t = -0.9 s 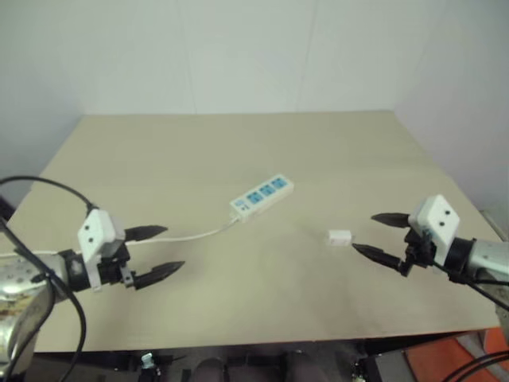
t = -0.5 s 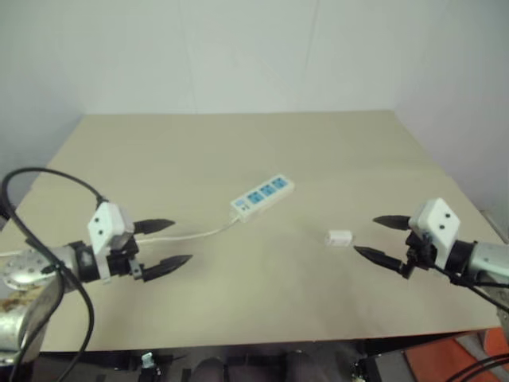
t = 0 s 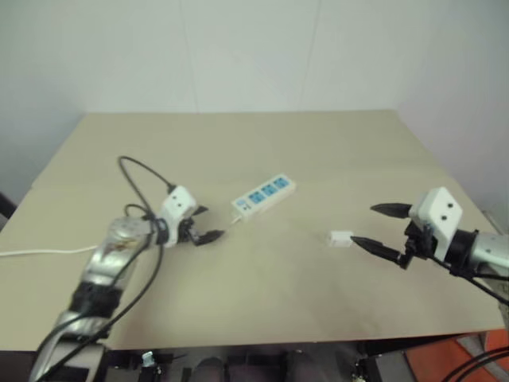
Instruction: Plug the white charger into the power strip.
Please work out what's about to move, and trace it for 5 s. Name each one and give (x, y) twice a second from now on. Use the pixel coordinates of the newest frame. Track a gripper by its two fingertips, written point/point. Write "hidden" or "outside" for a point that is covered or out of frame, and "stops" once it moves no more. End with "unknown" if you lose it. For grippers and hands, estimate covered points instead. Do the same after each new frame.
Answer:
white power strip with blue sockets: (262, 197) (268, 206) (250, 230) (245, 236) (245, 236) (253, 235) (261, 262) (268, 275) stops
white charger: (340, 238) (340, 238) (340, 238) (340, 238) (340, 238) (343, 240) (342, 240) (341, 240) (341, 240) (341, 238) (295, 217)
left gripper: (209, 208)/(226, 231) (226, 216)/(233, 223) (206, 254)/(214, 265) (210, 229)/(224, 254) (218, 230)/(233, 258) (225, 232)/(240, 256) (232, 248)/(239, 279) (239, 257)/(242, 290) stops
right gripper: (369, 208)/(350, 236) (370, 210)/(349, 239) (366, 209)/(347, 240) (363, 209)/(343, 238) (361, 208)/(341, 237) (360, 203)/(341, 233) (347, 201)/(333, 232) (335, 211)/(330, 241) (329, 224)/(327, 247) (324, 234)/(323, 248) (281, 205)/(277, 215)

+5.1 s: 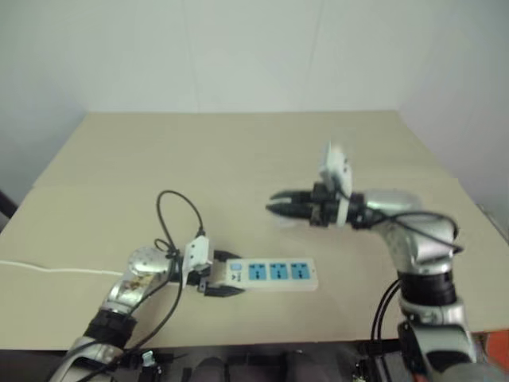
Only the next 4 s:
white charger: (284, 213) (251, 244) (250, 249) (251, 254) (256, 258) (250, 259) (250, 261) (256, 260) (254, 256)
left gripper: (243, 258)/(246, 290) (239, 256)/(243, 289) (239, 256)/(243, 289) (239, 256)/(243, 289) (239, 257)/(243, 289) (235, 258)/(239, 290) (235, 259)/(239, 291) (231, 257)/(235, 292) (209, 244)/(212, 282)
right gripper: (270, 198)/(266, 207) (239, 229)/(235, 240) (239, 235)/(235, 246) (240, 240)/(236, 251) (247, 244)/(244, 257) (239, 247)/(238, 261) (246, 251)/(239, 275) (258, 246)/(255, 277) (326, 227)/(321, 261)

